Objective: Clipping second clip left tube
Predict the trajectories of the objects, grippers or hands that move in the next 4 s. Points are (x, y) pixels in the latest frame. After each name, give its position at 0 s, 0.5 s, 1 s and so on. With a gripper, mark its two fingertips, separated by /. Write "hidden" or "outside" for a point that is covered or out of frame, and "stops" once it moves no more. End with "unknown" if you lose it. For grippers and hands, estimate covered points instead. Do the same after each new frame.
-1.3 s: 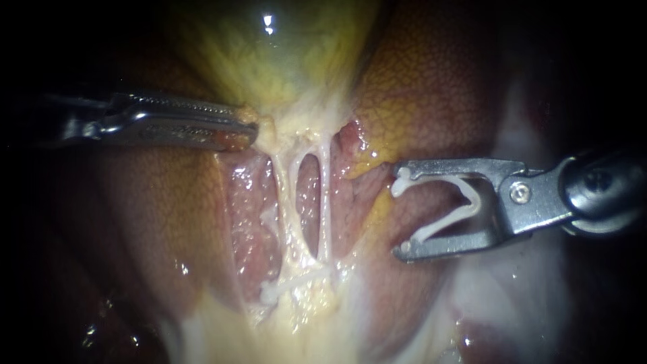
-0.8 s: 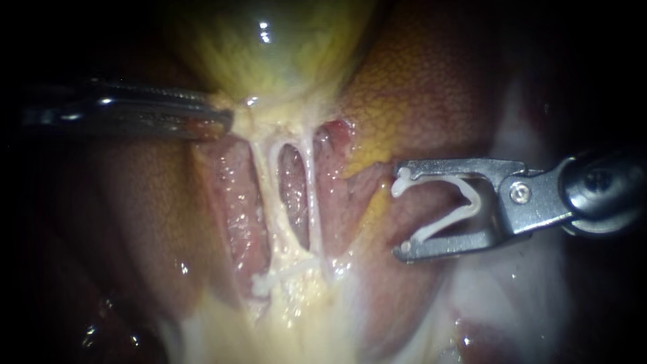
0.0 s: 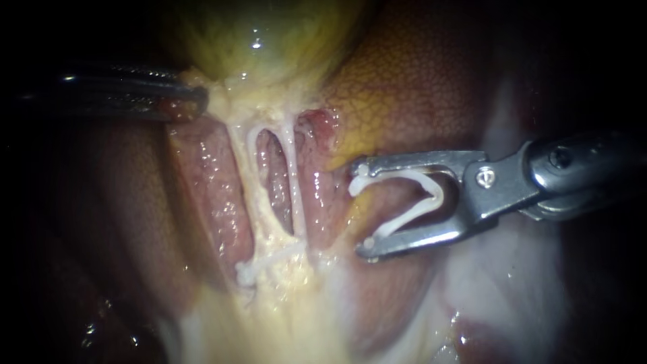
white surgical clip: (396, 207) (341, 210) (319, 219) (309, 219) (295, 223) (273, 240) (268, 242) (263, 243) (259, 245)
right gripper: (350, 169)/(358, 253) (294, 179)/(309, 263) (280, 194)/(294, 268) (271, 193)/(282, 265) (258, 197)/(267, 268) (231, 219)/(242, 290) (222, 231)/(231, 284) (214, 242)/(219, 279) (207, 252)/(210, 274)

